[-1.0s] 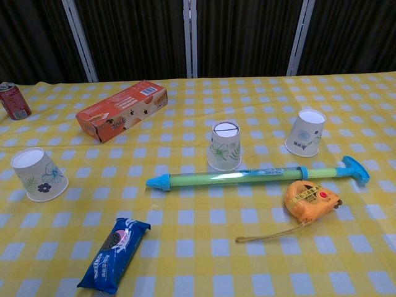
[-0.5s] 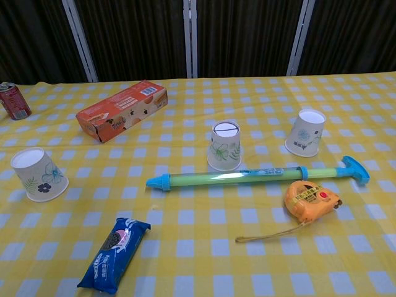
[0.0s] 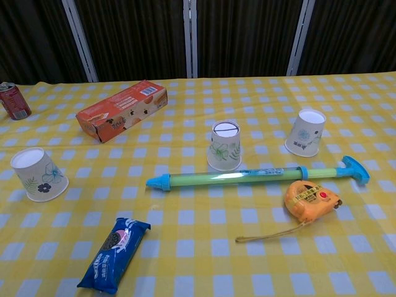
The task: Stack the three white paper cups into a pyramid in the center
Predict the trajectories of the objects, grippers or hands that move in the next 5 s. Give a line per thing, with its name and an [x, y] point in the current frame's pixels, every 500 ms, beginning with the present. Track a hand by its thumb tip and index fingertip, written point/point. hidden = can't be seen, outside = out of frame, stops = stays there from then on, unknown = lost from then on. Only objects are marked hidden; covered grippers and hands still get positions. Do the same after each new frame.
white paper cup with flowers and ferns: [40, 175] [40, 175] [40, 175] [40, 175] [42, 169] [64, 139] [130, 119] [171, 136] [187, 145] [189, 148] [189, 148]
left robot hand: outside outside [26, 177]/[51, 142] [27, 179]/[48, 152] [25, 171]/[47, 144] [48, 139]/[69, 115] [117, 118]/[133, 95] [161, 134]/[176, 113] [178, 144]/[192, 122] [169, 148]/[191, 92] [104, 136]/[126, 71]

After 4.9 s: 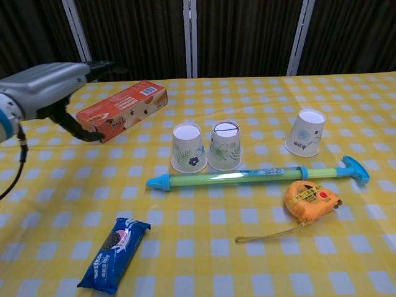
white paper cup with round blue flower: [306, 133] [306, 133] [306, 133] [306, 133] [306, 133] [306, 133] [284, 111] [254, 86] [223, 92] [216, 108] [208, 114]
right robot hand: outside outside [341, 123]/[317, 85] [325, 135]/[303, 100] [329, 128]/[314, 104] [315, 129]/[301, 110] [294, 105]/[282, 85] [264, 78]/[251, 55] [231, 85]/[216, 61] [222, 103]/[208, 80] [213, 110]/[200, 86]

